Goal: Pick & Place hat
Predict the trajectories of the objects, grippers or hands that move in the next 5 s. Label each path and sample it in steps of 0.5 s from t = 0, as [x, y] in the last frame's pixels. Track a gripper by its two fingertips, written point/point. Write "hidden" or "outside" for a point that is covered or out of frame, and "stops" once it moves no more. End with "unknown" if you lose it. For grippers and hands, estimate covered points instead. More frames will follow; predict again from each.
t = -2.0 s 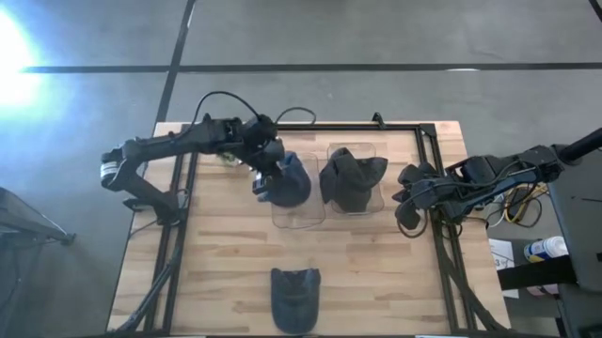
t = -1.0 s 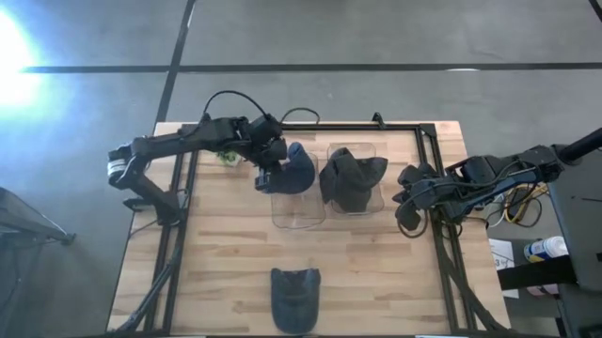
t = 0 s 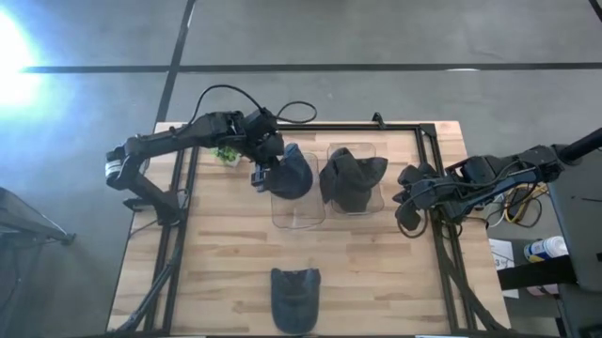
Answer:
navy cap: [289, 174] [289, 183] stops
robot's left gripper: [278, 163]/[278, 166] [278, 160]/[278, 167] [284, 201]/[283, 209] [292, 237]/[291, 245] [294, 265]/[293, 272] [298, 289]/[297, 297] [288, 300]/[287, 308] [292, 292]/[290, 300] [295, 297]/[294, 305] [289, 309]/[289, 310] [294, 303]/[294, 303]

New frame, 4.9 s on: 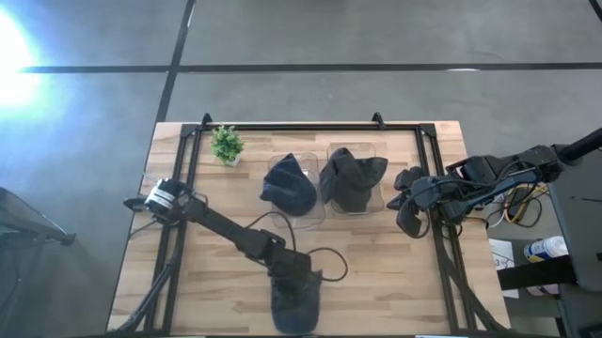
faded blue cap: [295, 301] [299, 288] [303, 275] [310, 240] [304, 204] [297, 194] [294, 193] stops
robot's left gripper: [295, 303]/[295, 303] [297, 295]/[297, 295] [297, 276]/[297, 276] [302, 240]/[302, 240] [301, 202]/[301, 202] [296, 192]/[296, 192] [296, 194]/[296, 194] [298, 195]/[298, 195] [296, 194]/[298, 204] [299, 186]/[302, 200] [272, 186]/[276, 202]
robot's right gripper: [388, 207]/[388, 207] [388, 207]/[388, 207] [388, 207]/[388, 207] [388, 207]/[388, 207] [388, 207]/[388, 207] [391, 207]/[391, 207] [391, 207]/[391, 207] [391, 207]/[391, 207] [391, 207]/[391, 207] [392, 211]/[392, 211] [384, 229]/[384, 229]

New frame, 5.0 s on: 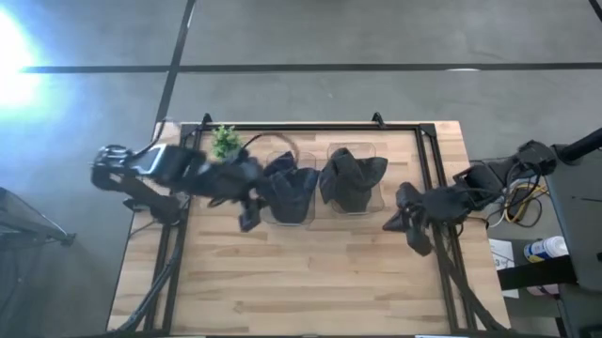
robot's left gripper: [272, 186]/[276, 202] [246, 205]/[250, 219] [235, 207]/[237, 219] [229, 181]/[232, 193] [251, 166]/[254, 177] [253, 170]/[257, 180] [251, 181]/[255, 190] [251, 184]/[253, 196] stops
robot's right gripper: [384, 229]/[384, 229] [398, 231]/[398, 231] [399, 228]/[399, 228] [402, 199]/[402, 199] [376, 181]/[376, 181] [375, 170]/[375, 170] [376, 172]/[376, 172] [369, 181]/[369, 181] [376, 190]/[376, 190] [385, 185]/[385, 185] [386, 183]/[386, 183]

